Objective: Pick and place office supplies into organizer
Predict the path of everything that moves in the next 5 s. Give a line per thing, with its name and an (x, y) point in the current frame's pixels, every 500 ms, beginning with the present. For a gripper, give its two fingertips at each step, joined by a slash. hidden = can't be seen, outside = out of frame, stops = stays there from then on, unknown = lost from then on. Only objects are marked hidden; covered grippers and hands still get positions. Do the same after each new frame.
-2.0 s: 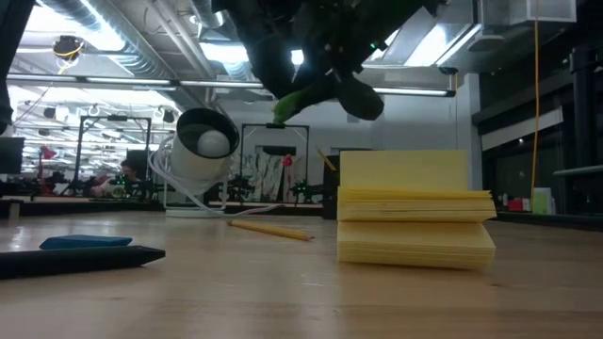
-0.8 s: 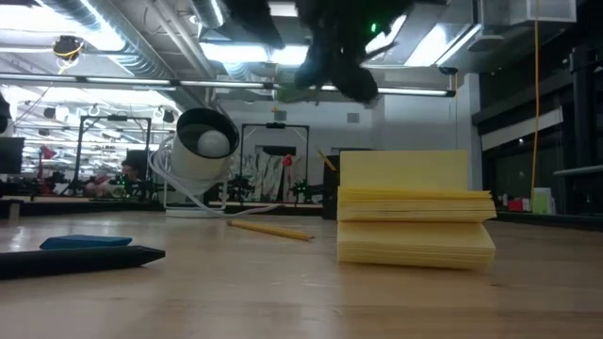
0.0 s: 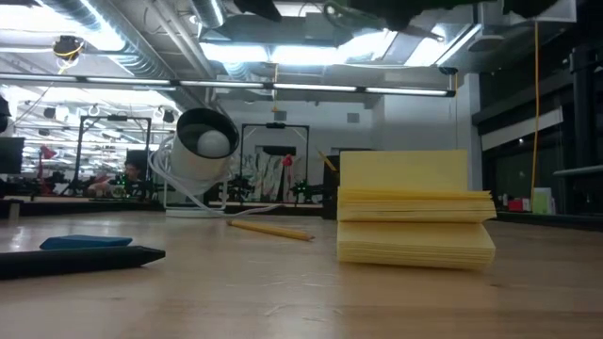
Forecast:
green-handled scissors: (375, 21) (370, 46) (352, 60) (340, 48) (339, 46) (338, 43) (337, 42) (335, 45) (326, 56) (336, 77) (351, 106)
robot's left gripper: (277, 19)/(277, 19) (286, 25)/(286, 25) (288, 45)/(288, 45) (279, 30)/(279, 30) (289, 37)/(290, 33) (307, 24)/(307, 18) (308, 24)/(308, 23) (306, 28)/(306, 27) (299, 40)/(299, 39) (303, 51)/(303, 50) (332, 86)/(333, 85)
robot's right gripper: (351, 2)/(353, 1) (361, 17)/(362, 17) (332, 42)/(333, 42) (329, 24)/(330, 25) (328, 13)/(328, 14) (327, 15)/(327, 16) (327, 15)/(327, 16) (327, 15)/(327, 19) (336, 9)/(336, 17) (347, 19)/(346, 20) (353, 28)/(353, 29)

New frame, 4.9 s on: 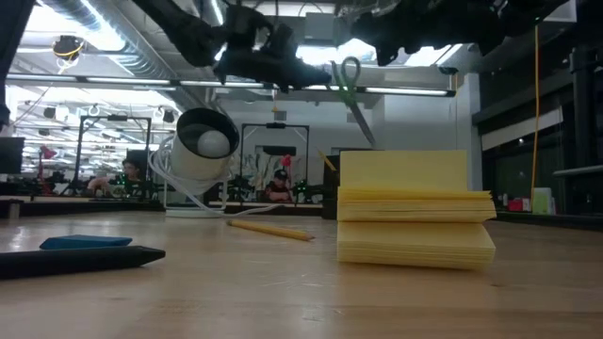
green-handled scissors: (351, 100) (350, 132) (348, 160) (347, 173) (347, 173) (347, 173) (347, 173) (347, 173) (347, 173) hidden hidden
robot's left gripper: (330, 78)/(331, 77) (331, 110)/(332, 110) (332, 124)/(333, 124) (332, 124)/(334, 123) (326, 67)/(326, 66) (299, 25)/(299, 25) (265, 31)/(265, 31) (223, 56)/(223, 56) (195, 74)/(195, 74) (182, 76)/(182, 76) (178, 74)/(178, 74)
robot's right gripper: (351, 30)/(351, 31) (355, 24)/(355, 24) (355, 23)/(355, 23) (356, 22)/(355, 23) (356, 24)/(356, 24) (369, 56)/(369, 56) (379, 92)/(378, 93) (360, 142)/(359, 143) (346, 164)/(341, 163) (356, 198)/(338, 194) (361, 228)/(340, 223)

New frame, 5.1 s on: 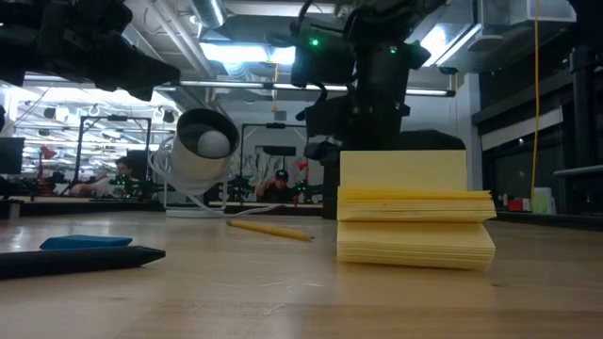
small green eraser: hidden hidden hidden (342, 178) (336, 150) (334, 152) (339, 164) hidden hidden hidden hidden
robot's right gripper: (365, 235)/(343, 229) (372, 238)/(352, 233) (366, 235)/(363, 234) (339, 185)/(338, 185) (333, 149)/(332, 149) (330, 156)/(330, 156) (334, 170)/(334, 169) (346, 161)/(346, 161) (341, 164)/(342, 164) (343, 175)/(344, 174) (344, 187)/(345, 186)

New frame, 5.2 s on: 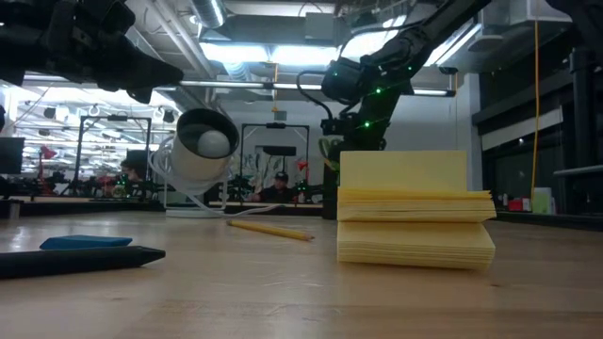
robot's left gripper: (182, 75)/(182, 75) (182, 75)/(182, 75) (182, 75)/(182, 75) (182, 75)/(182, 74) (180, 73)/(180, 73) (171, 65)/(171, 65) (160, 56)/(160, 56) (153, 50)/(153, 50) stops
robot's right gripper: (345, 187)/(346, 186) (347, 187)/(350, 185) (346, 188)/(349, 186) (338, 169)/(341, 168) (325, 144)/(325, 144) (318, 90)/(318, 90) outside outside (397, 28)/(392, 34) (419, 51)/(392, 74) (418, 167)/(399, 155)

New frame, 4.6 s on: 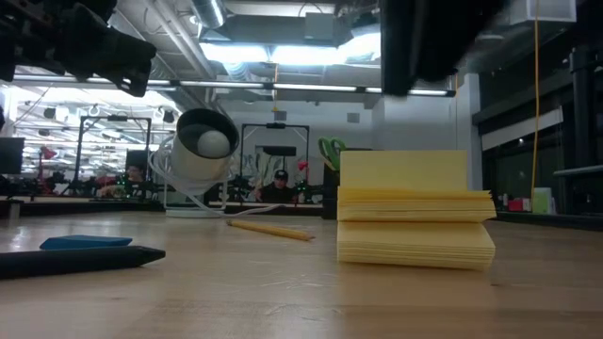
robot's right gripper: (425, 87)/(393, 101) (419, 168)/(401, 157) (414, 219)/(402, 197) (417, 214)/(405, 191) (422, 206)/(410, 184) (411, 208)/(401, 186) (406, 220)/(394, 197) (410, 229)/(390, 190) (393, 230)/(381, 197) (400, 256)/(386, 218) (395, 244)/(389, 225)

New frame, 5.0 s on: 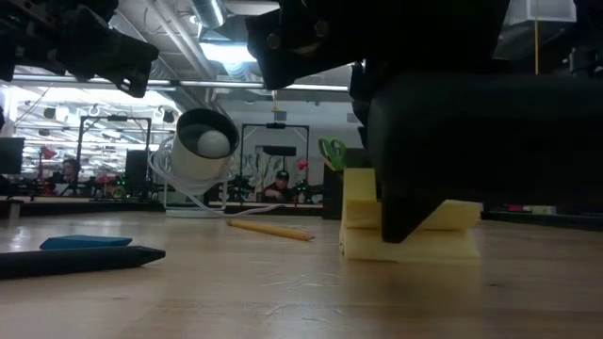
yellow sticky note pad: (409, 217) (394, 197) (372, 166) (337, 105) (359, 98) (406, 120) (398, 141) (398, 161) (406, 186) (408, 195) (407, 200)
robot's right gripper: (395, 244)/(389, 225) (402, 232)/(401, 227) (355, 142)/(356, 140) (325, 86)/(325, 85) (362, 104)/(362, 103) (404, 118)/(404, 117) (392, 138)/(393, 137) (395, 156)/(396, 155) (398, 185)/(398, 184) (400, 191)/(400, 190) (401, 193)/(402, 189)

